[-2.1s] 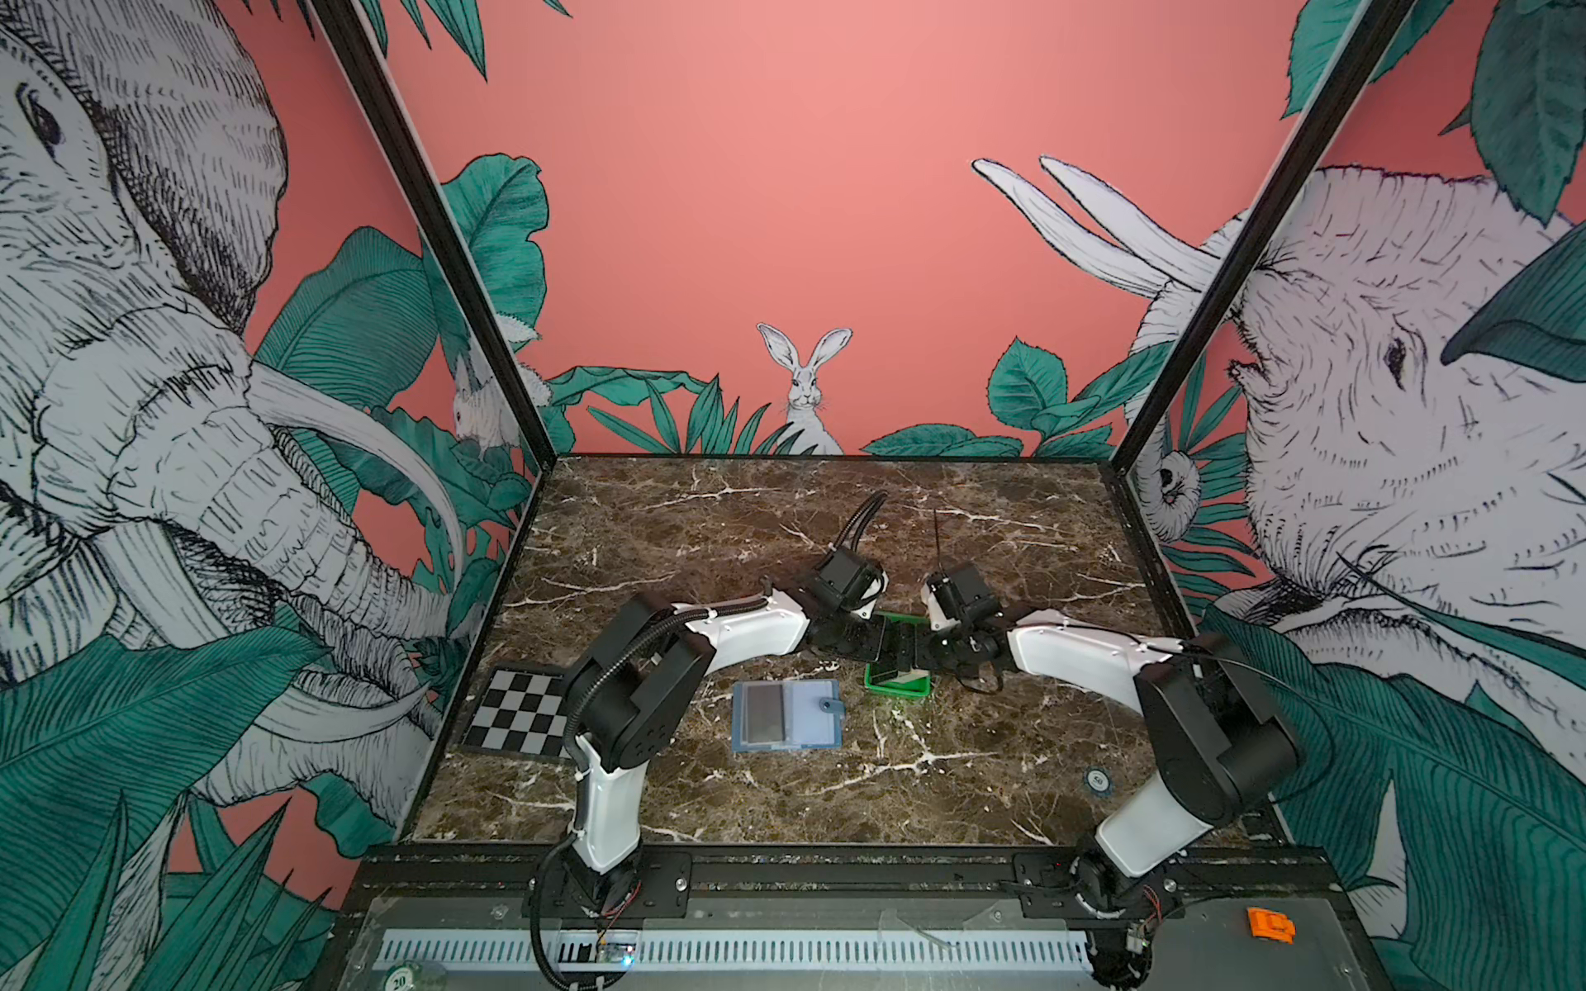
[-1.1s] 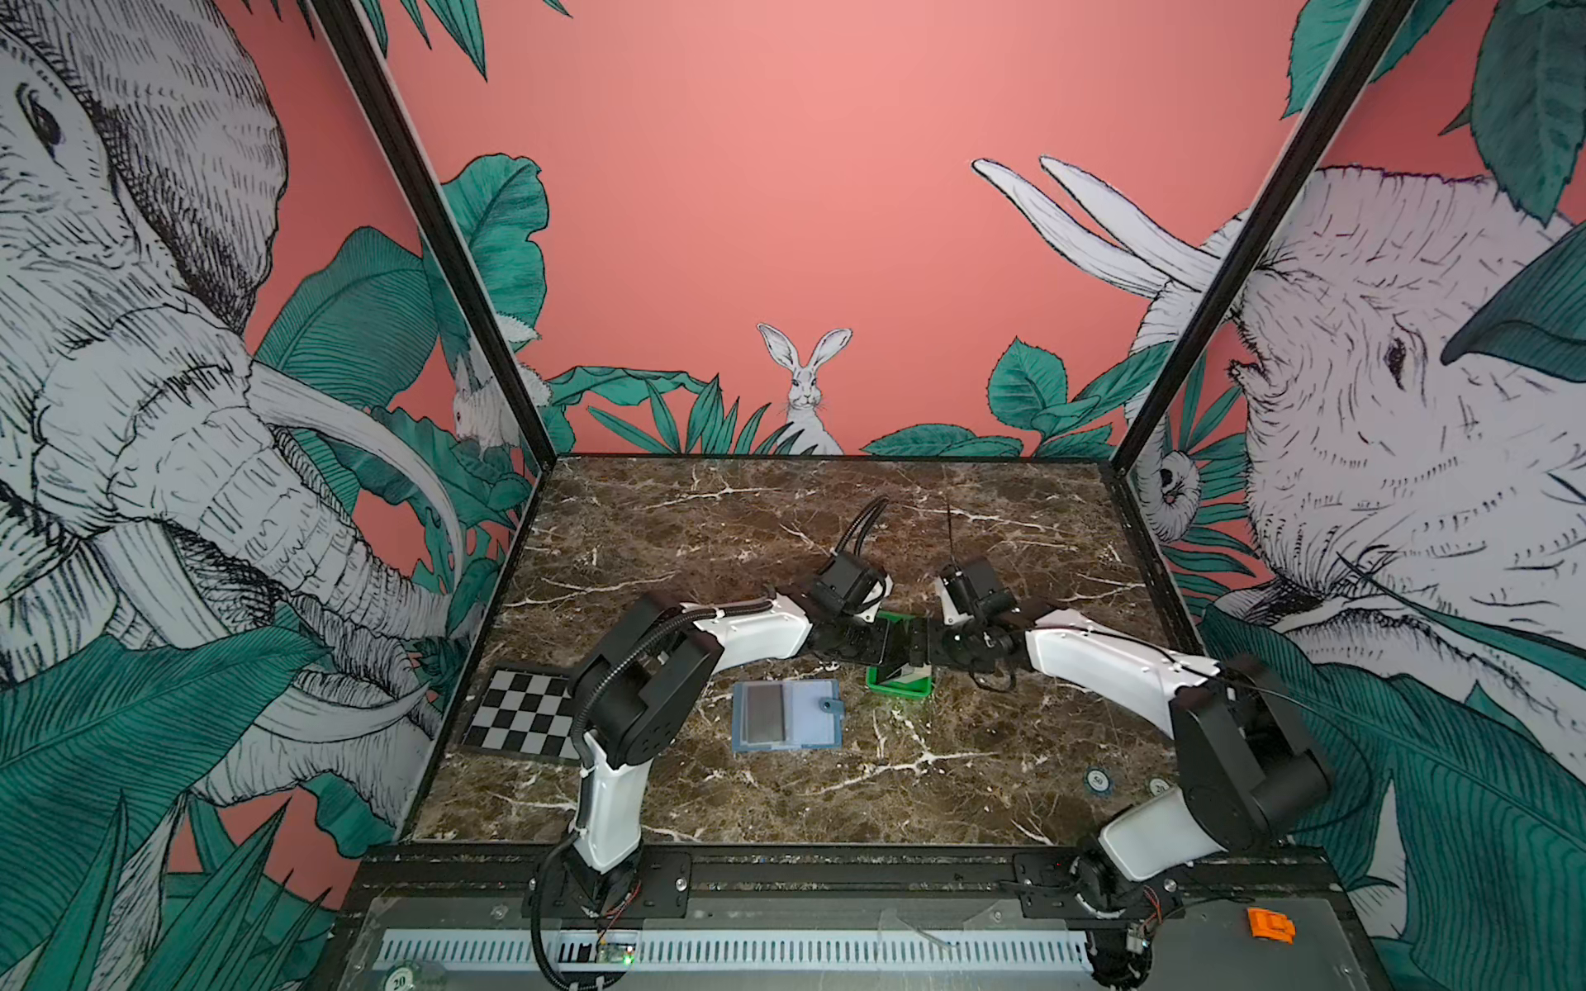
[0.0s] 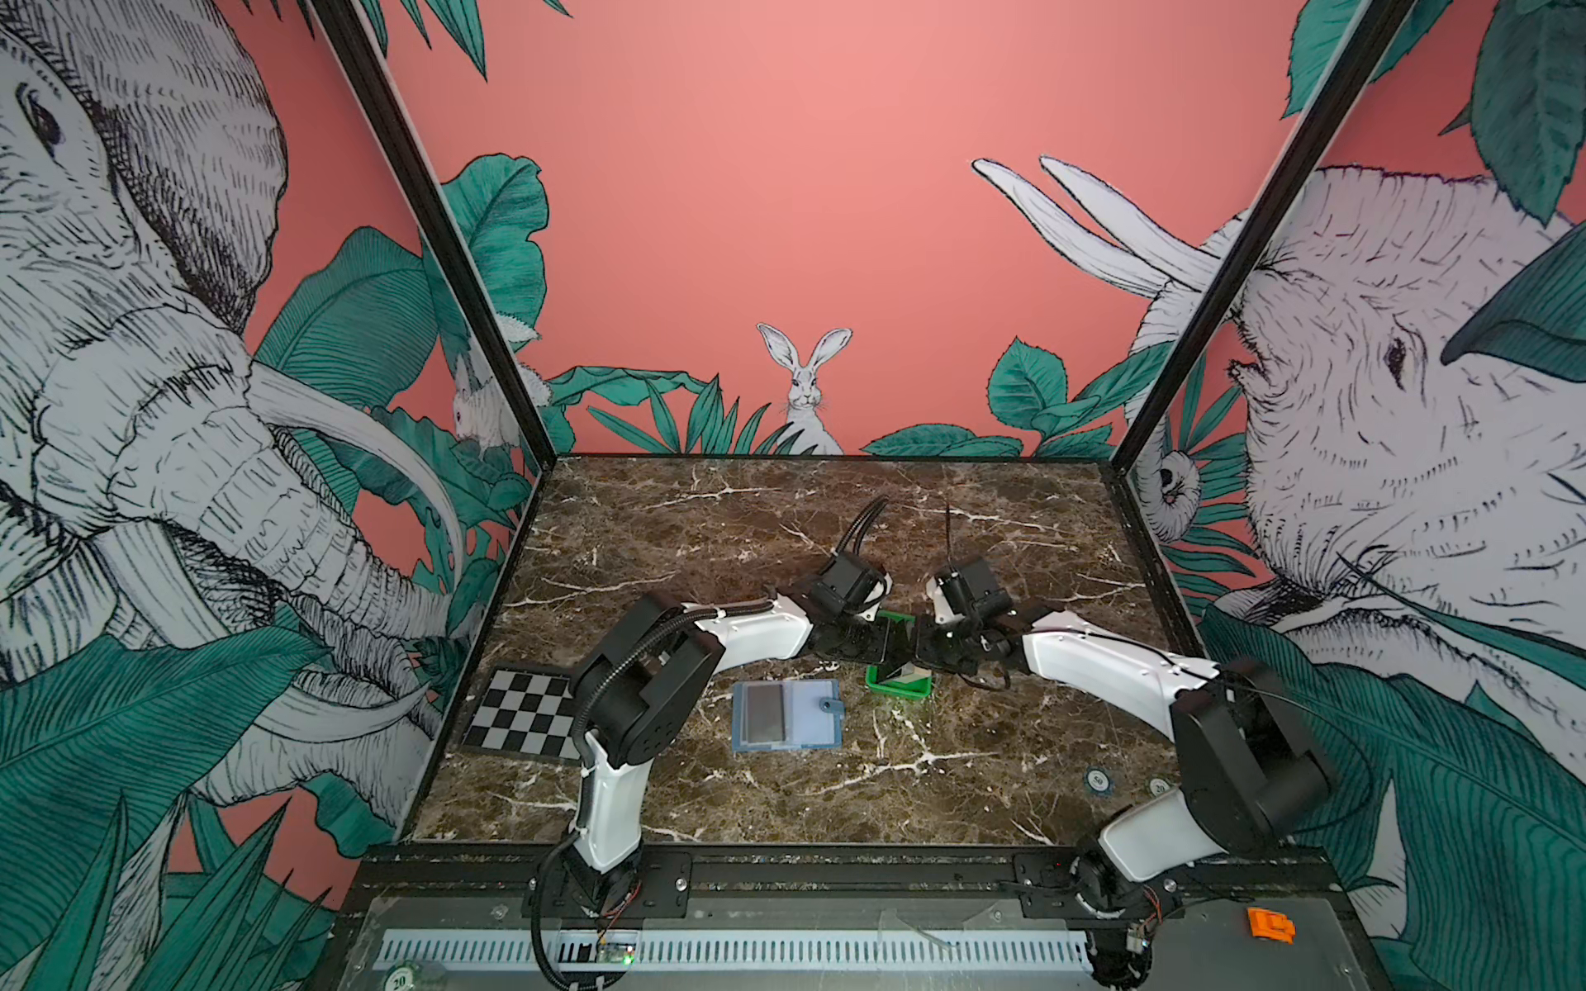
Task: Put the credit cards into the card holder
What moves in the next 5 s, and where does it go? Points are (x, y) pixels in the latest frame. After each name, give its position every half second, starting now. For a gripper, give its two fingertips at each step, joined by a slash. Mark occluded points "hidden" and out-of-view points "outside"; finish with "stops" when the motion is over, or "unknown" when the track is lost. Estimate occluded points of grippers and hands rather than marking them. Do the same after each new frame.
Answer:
black credit card: (895, 647) (896, 645) (909, 639) (895, 642) (881, 645) (871, 647) (863, 645) (848, 642) (807, 676) (776, 703) (770, 709)
left gripper: (885, 657)/(887, 639) (875, 662)/(878, 639) (865, 681)/(865, 654) (860, 679)/(860, 655) (856, 676)/(854, 656) (854, 672)/(852, 657) (849, 665)/(847, 655) (838, 660)/(835, 652) (795, 687)/(794, 678) (764, 710)/(764, 700) (760, 712)/(760, 704)
right gripper: (912, 659)/(912, 624) (916, 655)/(914, 630) (929, 652)/(927, 642) (914, 656)/(913, 647) (899, 660)/(899, 652) (886, 668)/(888, 656) (883, 680)/(889, 660) (880, 689)/(887, 670) (863, 720)/(866, 694) (847, 741)/(847, 712) (840, 741)/(840, 713)

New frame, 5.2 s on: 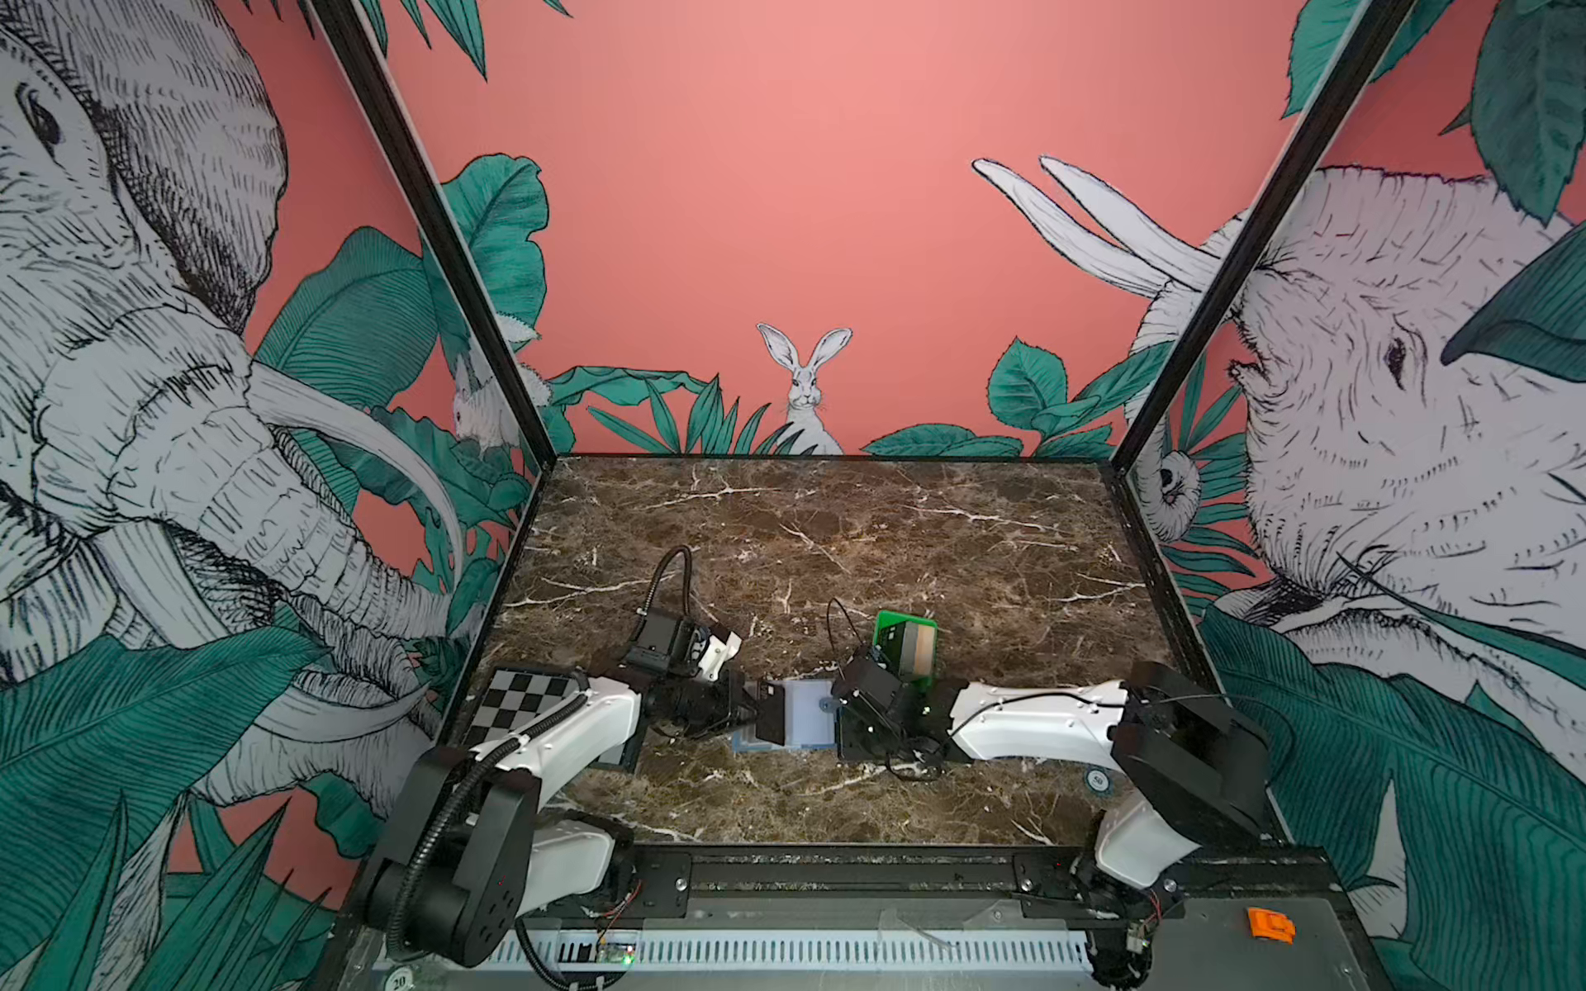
black credit card: (768, 711) (773, 709) (779, 706) (782, 707) (783, 708) (784, 709) (785, 711) (794, 711) (804, 711) stops
left gripper: (758, 714)/(758, 706) (763, 711)/(763, 704) (769, 709)/(769, 701) (772, 709)/(772, 702) (773, 711)/(773, 703) (774, 711)/(774, 704) (775, 711)/(775, 704) (782, 711)/(782, 704) (793, 708)/(791, 700) (780, 705)/(779, 694) (755, 706)/(755, 691)

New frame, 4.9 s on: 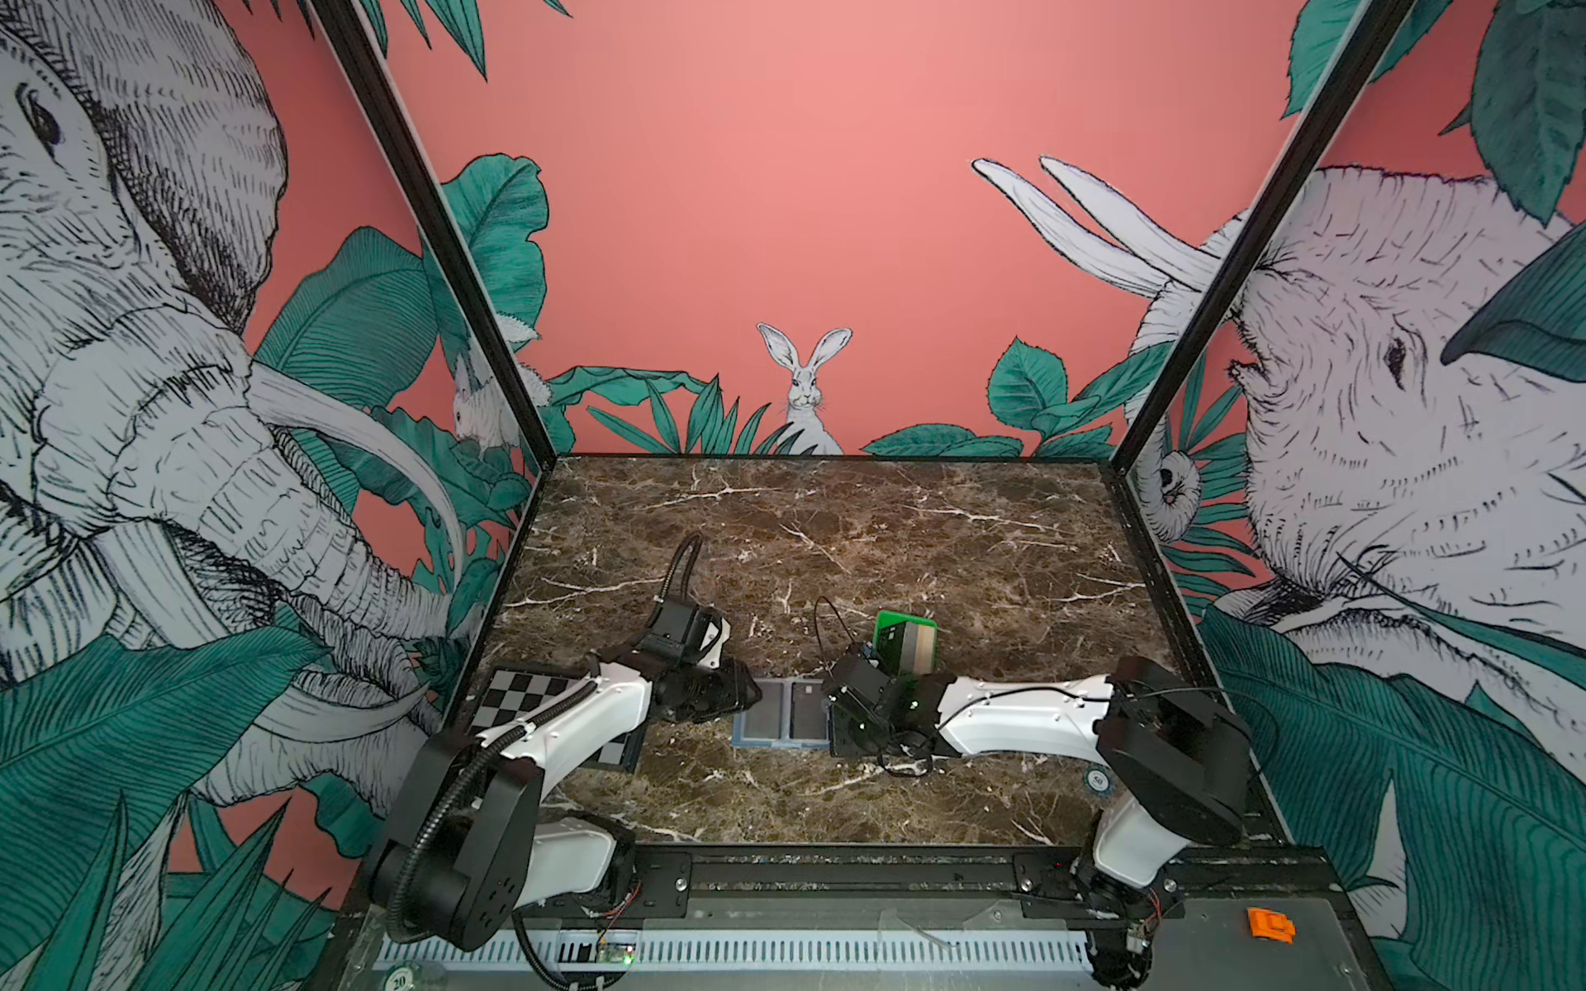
left gripper: (756, 704)/(756, 689) (753, 714)/(753, 699) (768, 709)/(768, 696) (793, 709)/(789, 694) (806, 707)/(797, 692) (814, 718)/(808, 705) (815, 722)/(810, 710) (815, 723)/(810, 711) (813, 721)/(808, 709) (791, 725)/(790, 705) (795, 722)/(795, 702)
right gripper: (830, 741)/(830, 714) (830, 741)/(830, 714) (830, 741)/(830, 714) (830, 739)/(830, 711) (844, 728)/(842, 701) (842, 724)/(839, 697) (842, 720)/(840, 693) (845, 717)/(842, 689) (853, 718)/(850, 691) (857, 716)/(855, 689) (844, 710)/(841, 683)

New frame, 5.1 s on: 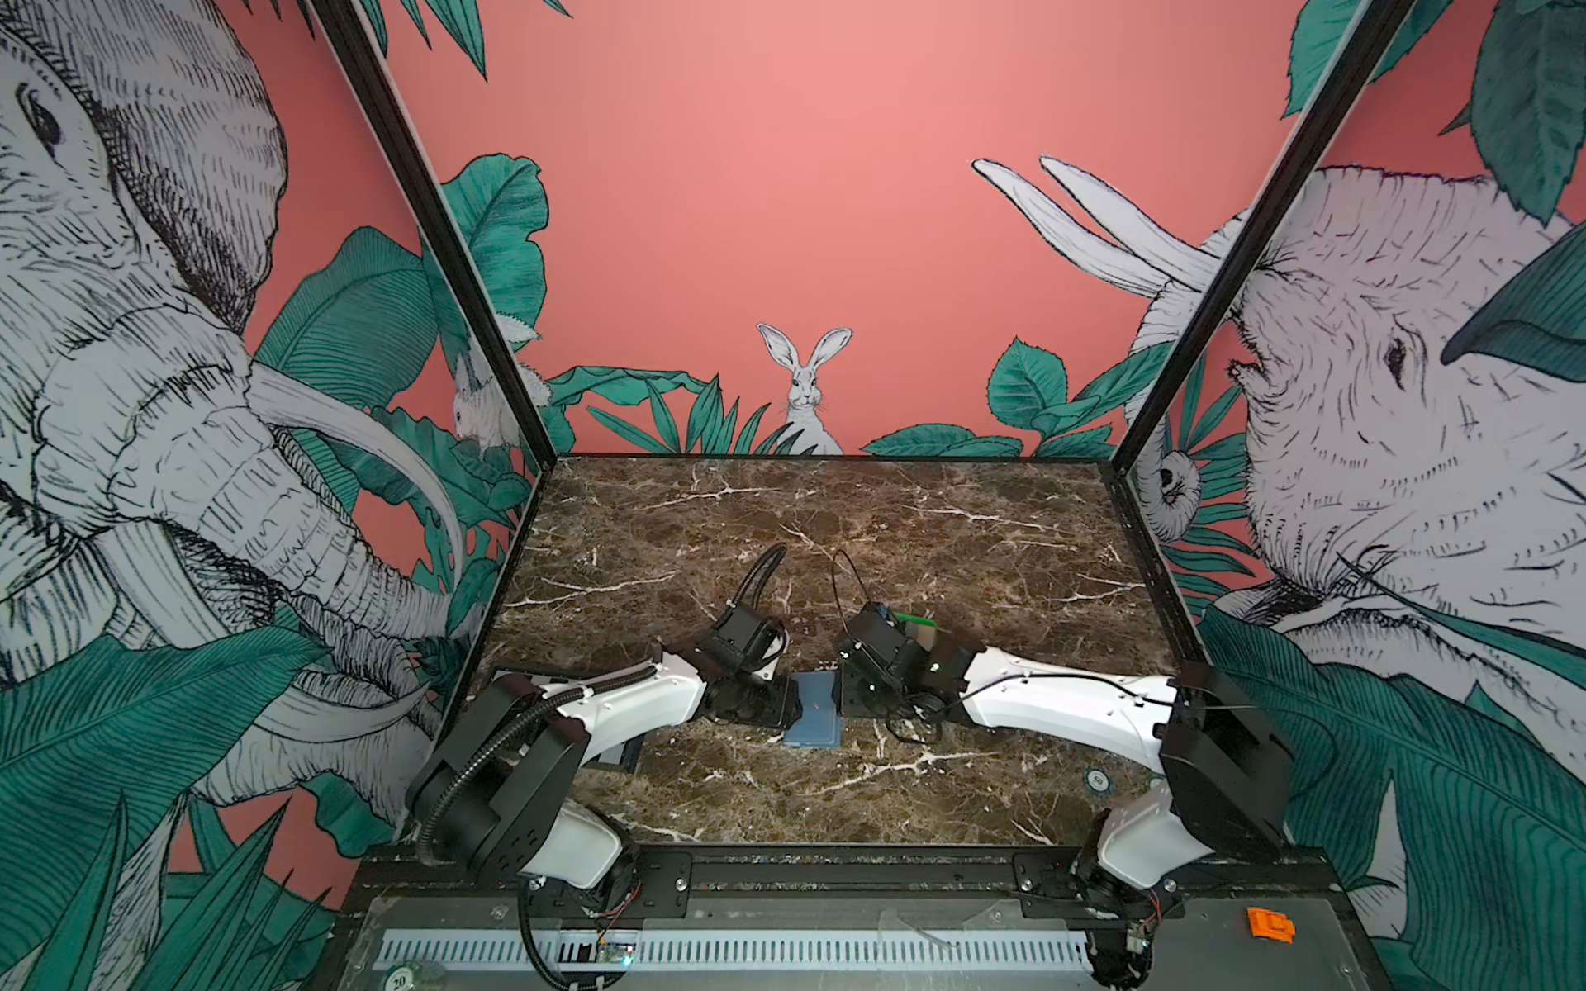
blue card holder: (810, 709) (813, 711) (821, 714) (829, 718) (839, 721) stops
left gripper: (798, 721)/(798, 701) (805, 718)/(805, 699) (814, 722)/(813, 702) (823, 725)/(821, 705) (831, 731)/(828, 711) stops

